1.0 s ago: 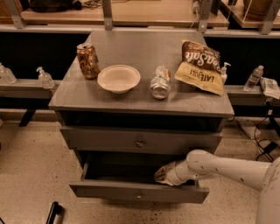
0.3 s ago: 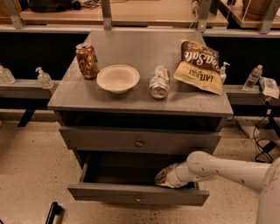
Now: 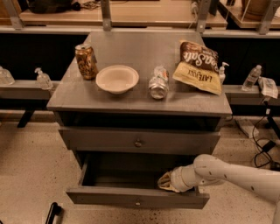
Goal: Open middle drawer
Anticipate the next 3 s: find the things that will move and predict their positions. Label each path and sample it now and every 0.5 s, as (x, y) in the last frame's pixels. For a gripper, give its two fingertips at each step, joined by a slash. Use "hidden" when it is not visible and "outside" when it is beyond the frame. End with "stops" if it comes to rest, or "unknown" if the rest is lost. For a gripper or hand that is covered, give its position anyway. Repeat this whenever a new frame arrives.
gray wooden drawer with metal knob: (138, 179) (138, 181) (139, 183) (138, 186) (138, 188) stops
robot gripper: (158, 182)/(159, 186) (160, 186)/(162, 190) (163, 190)/(164, 195) (165, 195)/(167, 199) (168, 199)/(170, 203) (168, 199)/(169, 203) (167, 193)/(168, 196)

